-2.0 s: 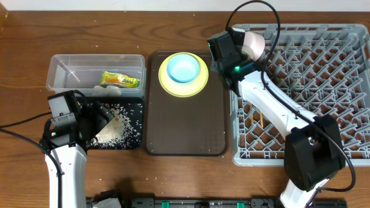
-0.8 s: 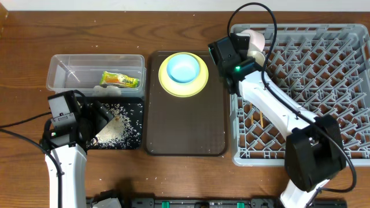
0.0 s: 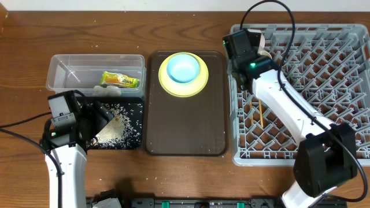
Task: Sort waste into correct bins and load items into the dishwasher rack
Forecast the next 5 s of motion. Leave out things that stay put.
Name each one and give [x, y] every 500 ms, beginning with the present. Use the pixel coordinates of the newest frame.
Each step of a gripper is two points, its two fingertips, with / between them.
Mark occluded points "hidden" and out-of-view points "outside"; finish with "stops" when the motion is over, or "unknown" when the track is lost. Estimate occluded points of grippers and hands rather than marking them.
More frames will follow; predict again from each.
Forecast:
white cup: [260, 62] hidden hidden [245, 66] [239, 70] [235, 74] [236, 74] [236, 73] [247, 73] [249, 83] [250, 83]
robot's right gripper: [243, 59]/[249, 60] [251, 60]/[251, 60] [257, 55]/[257, 55] [253, 75]/[253, 75] [239, 74]/[239, 74] [247, 80]/[247, 80] [245, 80]/[245, 80] [242, 81]/[242, 81] [246, 95]/[247, 95] [249, 91]/[251, 91] [230, 73]/[234, 71]

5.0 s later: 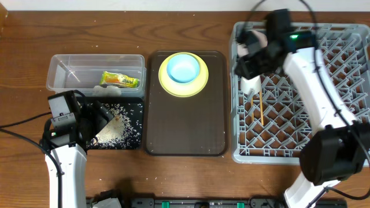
robot's right gripper: [230, 73]/[234, 71] [225, 75]/[236, 72] [230, 88]/[239, 87] [233, 90]/[235, 90] [232, 89]/[233, 89] [231, 91]/[233, 91] [228, 93]/[233, 92] [207, 70]/[216, 67] [171, 67]/[182, 57] [170, 85]/[178, 74] [176, 87]/[181, 81]

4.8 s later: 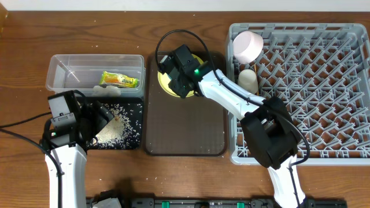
light blue bowl: [182, 68] hidden hidden [230, 85] [243, 92] [256, 100] [266, 101] [267, 106] [267, 111] stops
robot's right gripper: [174, 87]/[180, 79] [179, 84]/[179, 84] [176, 82]/[176, 82] [224, 84]/[224, 84] [249, 82]/[249, 82] [263, 93]/[263, 93] [274, 99]/[274, 99] [274, 101]/[274, 102] [272, 107]/[274, 112] [276, 105]/[281, 111] [280, 91]/[289, 96]

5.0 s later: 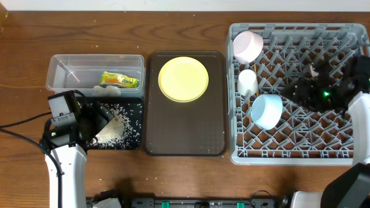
yellow plate: [183, 79] [183, 79] [183, 79] [183, 79] [183, 79] [183, 79] [183, 80] [183, 88] [180, 104] [178, 112] [177, 116]
robot's right gripper: [280, 91]/[289, 96] [261, 88]/[265, 89] [264, 102]/[266, 102] [271, 102]/[274, 102] [233, 74]/[244, 72] [184, 68]/[184, 68] [184, 86]/[184, 86] [182, 109]/[182, 109] [172, 123]/[172, 123] [174, 141]/[175, 140] [171, 118]/[178, 114]

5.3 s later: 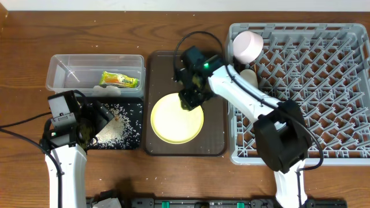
yellow plate: [177, 118] [177, 119] [176, 119] [174, 126] [207, 108] [249, 84] [290, 60] [286, 63] [283, 64] [280, 67] [279, 68]
robot's right gripper: [182, 107]/[191, 103] [192, 102]/[201, 97] [191, 114]/[198, 109] [192, 114]/[192, 114] [221, 64]/[221, 64] [307, 39]/[307, 39] [317, 50]/[317, 50] [310, 55]/[310, 55] [305, 56]/[305, 56] [293, 55]/[297, 55] [282, 51]/[305, 50]

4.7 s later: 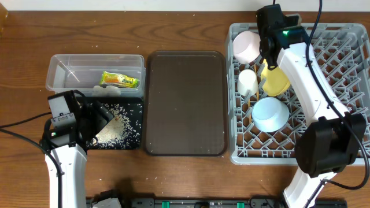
robot's right gripper: [287, 52]/[301, 52] [276, 47]/[303, 46] [253, 38]/[286, 36] [250, 38]/[283, 37] [250, 38]/[283, 37] [252, 37]/[286, 35] [286, 61]/[329, 60] [306, 141]/[348, 147] [309, 116]/[351, 124] [279, 109]/[312, 109] [271, 117]/[301, 118]

